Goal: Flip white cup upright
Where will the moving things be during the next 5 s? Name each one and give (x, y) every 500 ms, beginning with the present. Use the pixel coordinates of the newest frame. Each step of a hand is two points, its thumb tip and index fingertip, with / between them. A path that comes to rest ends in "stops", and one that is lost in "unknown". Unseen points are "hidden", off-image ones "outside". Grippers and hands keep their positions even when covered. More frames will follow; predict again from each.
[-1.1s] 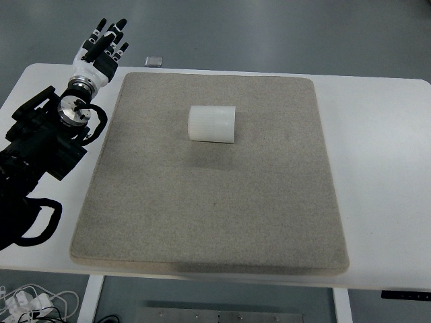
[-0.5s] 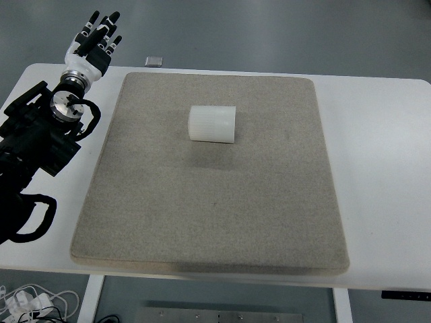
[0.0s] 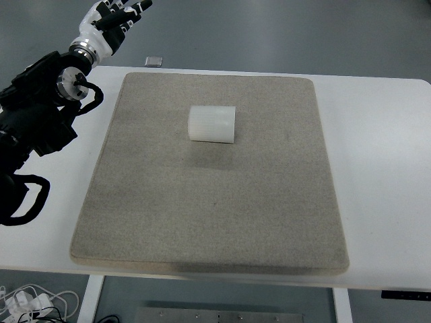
white cup: (212, 124) (212, 124) (212, 124) (212, 124) (212, 124) (212, 124) (211, 125) (210, 124) (217, 101) (215, 82) (212, 77)
black and white robot hand: (150, 3)/(125, 0) (204, 41)/(193, 1) (215, 85)/(229, 40) (218, 108)/(239, 71) (223, 124)/(244, 89) (220, 132)/(239, 99) (220, 139)/(240, 109) (219, 142)/(239, 113) (230, 119)/(247, 86) (228, 91)/(236, 57) (222, 81)/(224, 45)

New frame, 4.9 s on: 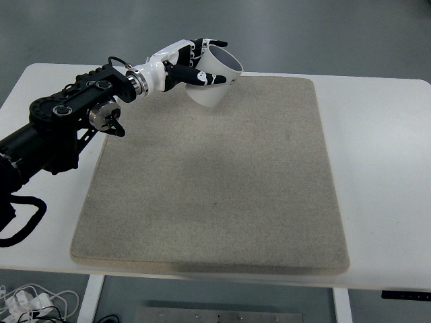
white cup: (213, 75) (205, 84) (198, 99) (200, 111) (203, 117) (201, 118) (191, 120) stops
black and white robot hand: (224, 79)/(226, 44) (211, 89)/(211, 48) (204, 104)/(201, 65) (206, 117)/(205, 78) (211, 123)/(207, 82) (211, 118)/(205, 71) (195, 85)/(184, 39) (164, 40)/(136, 6) (127, 23)/(94, 0) (116, 30)/(94, 23) (116, 31)/(100, 31)

